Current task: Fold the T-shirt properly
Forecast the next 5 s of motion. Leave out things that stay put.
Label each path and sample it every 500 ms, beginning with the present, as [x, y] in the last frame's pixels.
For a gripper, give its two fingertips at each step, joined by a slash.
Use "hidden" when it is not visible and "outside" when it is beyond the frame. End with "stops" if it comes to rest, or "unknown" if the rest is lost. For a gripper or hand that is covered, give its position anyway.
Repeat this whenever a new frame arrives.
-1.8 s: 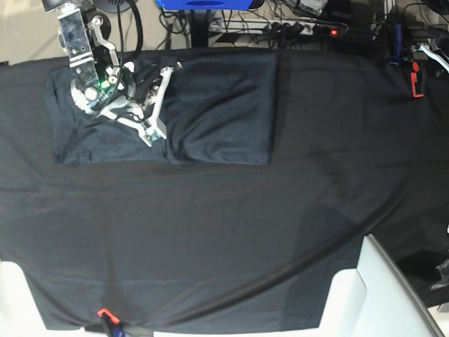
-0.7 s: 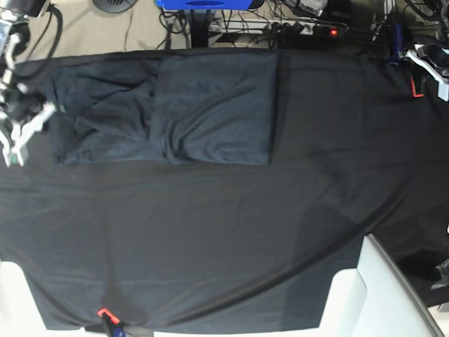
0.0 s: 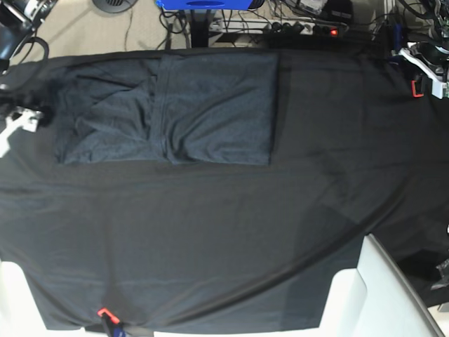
dark navy T-shirt: [165, 109] [166, 109] [168, 109] [172, 109] [177, 109] [192, 109] [208, 108] [222, 108] [229, 107] stops
robot's left gripper: [411, 80]/[411, 80] [411, 80]/[411, 80] [411, 80]/[411, 80] [411, 80]/[411, 80] [411, 80]/[411, 80] [411, 80]/[411, 80] [412, 81]/[412, 81] [414, 89]/[414, 89] stops
robot's right gripper: [54, 123]/[31, 115] [88, 120]/[65, 116] [105, 119]/[81, 117] [109, 110]/[95, 110] [105, 111]/[103, 111] [143, 124]/[141, 125] [216, 113]/[214, 114] [246, 115]/[244, 116] [251, 119]/[249, 119] [249, 126]/[242, 126] [283, 105]/[269, 112]

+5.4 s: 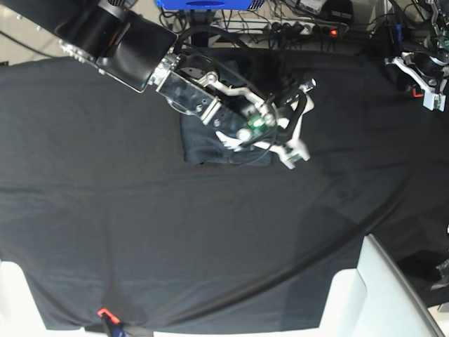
dark navy T-shirt: [233, 107] [236, 107] [236, 107] [236, 107] [236, 107] [236, 107] [234, 107] [228, 105] [226, 106] [222, 107] [218, 107]
robot's right gripper: [298, 103]/[273, 118] [316, 107]/[291, 128] [222, 131]/[221, 131] [232, 137]/[232, 137] [273, 160]/[273, 160] [229, 100]/[229, 101] [183, 80]/[183, 80] [183, 94]/[182, 94] [208, 147]/[208, 147] [182, 160]/[182, 160] [168, 166]/[167, 166]

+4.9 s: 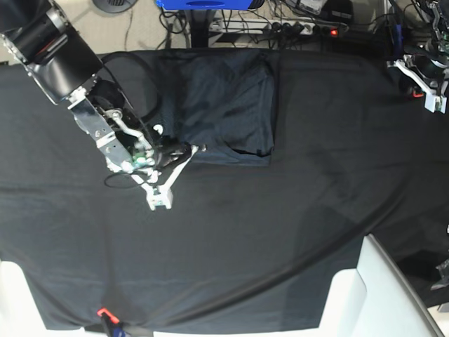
dark navy T-shirt: [218, 107] [218, 107] [218, 107] [217, 107] [217, 107] [216, 107] [220, 108] [227, 108] [232, 108] [232, 105] [223, 110]
robot's left gripper: [404, 92]/[404, 92] [393, 93]/[393, 93] [394, 101]/[394, 101] [393, 104]/[393, 104] [354, 142]/[334, 139] [279, 122]/[250, 115] [263, 118]/[238, 115] [253, 115]/[250, 115] [273, 109]/[269, 108] [259, 114]/[257, 109] [249, 127]/[249, 121]
robot's right gripper: [171, 164]/[170, 164] [194, 136]/[193, 136] [179, 86]/[178, 86] [173, 79]/[172, 79] [114, 117]/[114, 117] [94, 107]/[94, 106] stops

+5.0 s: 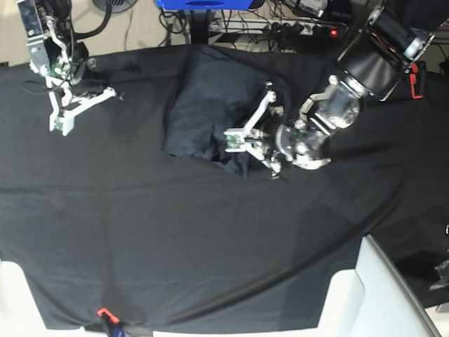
dark navy T-shirt: [223, 110] [207, 123] [200, 128] [200, 128] [193, 128] [185, 126] [180, 122] stops
robot's left gripper: [249, 127]/[249, 121] [223, 150]/[223, 144] [220, 141]/[221, 135] [222, 145]/[221, 139] [209, 153]/[210, 147] [192, 151]/[193, 146] [184, 149]/[186, 143] [185, 149]/[187, 143] [189, 151]/[190, 146] [181, 152]/[182, 147] [172, 164]/[173, 158]
robot's right gripper: [92, 106]/[92, 106] [68, 115]/[67, 115] [73, 176]/[73, 176] [125, 156]/[125, 155] [145, 119]/[145, 119] [160, 99]/[160, 99] [124, 96]/[124, 96] [98, 144]/[98, 144] [109, 142]/[109, 142] [116, 127]/[116, 127] [124, 118]/[124, 117]

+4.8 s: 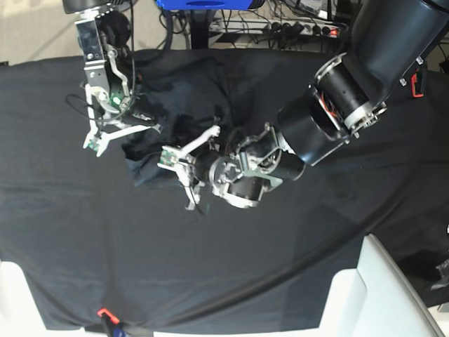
dark navy T-shirt: [179, 122] [181, 125] [182, 128] [182, 130] [182, 131] stops
robot's left gripper: [175, 157]/[176, 152] [159, 163]/[160, 158] [171, 164]/[172, 159] [174, 166]/[175, 161] [171, 176]/[176, 158] [171, 189]/[177, 169] [152, 201]/[158, 180] [169, 204]/[175, 183] [171, 201]/[177, 180] [157, 205]/[163, 184] [177, 256]/[174, 231]
robot's right gripper: [123, 121]/[123, 121] [132, 106]/[132, 106] [130, 108]/[129, 108] [128, 111]/[128, 111] [128, 111]/[128, 111] [128, 111]/[128, 111] [128, 111]/[128, 111] [128, 111]/[128, 111] [128, 111]/[128, 111] [128, 111]/[128, 111] [126, 108]/[126, 108]

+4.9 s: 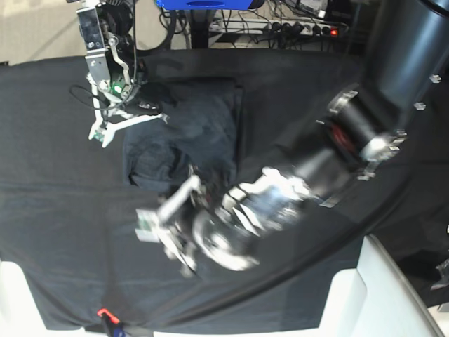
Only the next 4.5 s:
robot's left gripper: [163, 232]/[163, 208] [240, 173]/[240, 173] [287, 141]/[287, 141] [242, 121]/[242, 121] [210, 113]/[210, 113] [218, 101]/[218, 101] [240, 98]/[240, 98] [298, 5]/[298, 5] outside [263, 11]/[263, 11]
robot's right gripper: [127, 110]/[127, 110] [100, 100]/[100, 100] [158, 107]/[158, 107] [161, 108]/[161, 107] [141, 100]/[141, 100] [140, 92]/[140, 92] [123, 108]/[123, 108] outside outside [96, 3]/[96, 3]

